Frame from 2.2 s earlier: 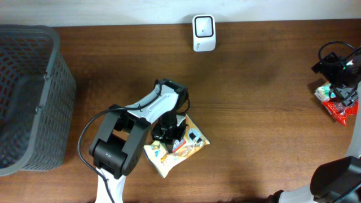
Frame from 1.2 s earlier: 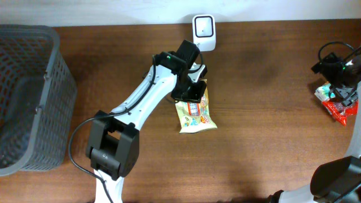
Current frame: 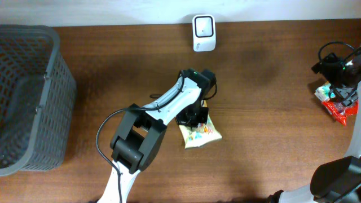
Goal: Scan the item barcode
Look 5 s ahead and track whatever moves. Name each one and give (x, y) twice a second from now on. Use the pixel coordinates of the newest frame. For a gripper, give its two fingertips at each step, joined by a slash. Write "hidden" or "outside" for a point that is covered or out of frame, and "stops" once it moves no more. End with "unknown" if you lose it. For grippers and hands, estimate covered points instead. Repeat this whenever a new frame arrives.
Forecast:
yellow snack bag: (196, 122) (192, 120) (187, 117) (183, 114) (179, 115) (179, 115) (181, 114) (159, 94) (134, 70) (141, 74) (157, 92)
robot's left gripper: (192, 132)/(192, 132) (201, 137)/(201, 137) (198, 109)/(198, 109) (164, 100)/(164, 100) (156, 105)/(156, 105) (139, 101)/(166, 101) (154, 120)/(160, 119) (145, 81)/(145, 81) (132, 63)/(132, 63) (110, 61)/(110, 61) (158, 84)/(158, 84)

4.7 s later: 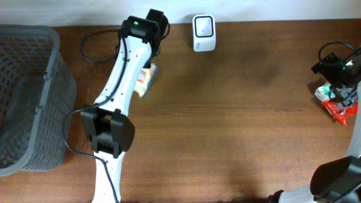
yellow snack bag: (141, 78) (168, 101) (140, 78) (170, 95) (166, 82) (155, 75) (155, 75) (156, 85) (171, 87) (180, 89) (180, 90)
robot's left gripper: (123, 66)/(123, 66) (153, 78)/(153, 78) (128, 68)/(128, 68) (170, 86)/(170, 86) (156, 66)/(156, 66) (140, 59)/(140, 59) (145, 63)/(145, 63) (164, 70)/(171, 69) (160, 62)/(175, 60) (152, 74)/(152, 74) (147, 91)/(147, 91)
robot's right gripper: (316, 71)/(337, 94) (316, 71)/(337, 94) (316, 71)/(337, 94) (316, 71)/(337, 94) (316, 71)/(337, 94) (276, 58)/(295, 77) (171, 73)/(171, 73) (165, 77)/(165, 77) (234, 63)/(243, 67) (186, 77)/(186, 77) (205, 94)/(205, 94)

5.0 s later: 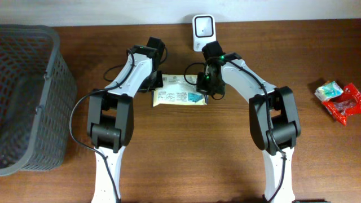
yellow snack bag: (180, 90) (190, 91) (188, 94) (195, 93) (196, 93) (190, 95) (249, 81) (241, 88) (235, 94) (233, 95) (226, 88)
robot's left gripper: (147, 91)/(147, 91) (160, 84)/(160, 84) (169, 102)/(169, 102) (136, 84)/(161, 80) stops
robot's right gripper: (205, 94)/(205, 94) (206, 89)/(206, 89) (209, 97)/(209, 97) (213, 78)/(236, 83) (211, 81)/(230, 86) (214, 90)/(214, 90) (257, 55)/(257, 55) (229, 69)/(229, 69) (214, 69)/(238, 80) (234, 84)/(247, 103) (231, 90)/(232, 90)

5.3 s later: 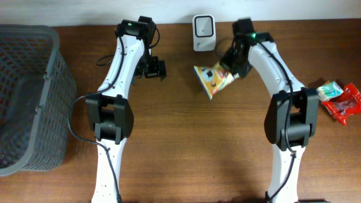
yellow snack bag: (217, 78) (203, 29) (218, 35) (313, 77) (339, 83) (347, 77) stops
robot's left gripper: (136, 84)/(161, 81) (136, 83)/(161, 80) (136, 82)/(161, 79) (136, 83)/(161, 79) (139, 83)/(164, 81) (139, 67)/(170, 67) (127, 109)/(159, 112) (127, 129)/(157, 132) stops
robot's right gripper: (227, 63)/(227, 63) (211, 17)/(211, 17) (230, 23)/(230, 23) (348, 69)/(350, 70) outside (345, 61)/outside (287, 106)/(319, 117) (281, 110)/(312, 121) (276, 109)/(306, 120) (270, 125)/(303, 130) (265, 128)/(294, 131)

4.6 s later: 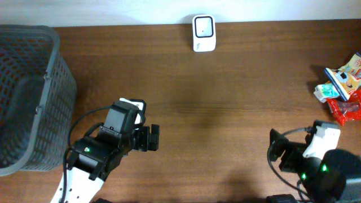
robot's left gripper: (127, 129)/(157, 132) (127, 129)/(157, 132) (127, 129)/(157, 132) (127, 129)/(157, 132) (127, 129)/(157, 132) (127, 129)/(157, 132) (123, 118)/(151, 126) (112, 128)/(140, 140) (101, 130)/(131, 138) (96, 127)/(126, 128) (93, 128)/(124, 128)
robot's right gripper: (272, 132)/(304, 136) (263, 126)/(292, 128) (261, 118)/(288, 119) (256, 122)/(282, 124) stops

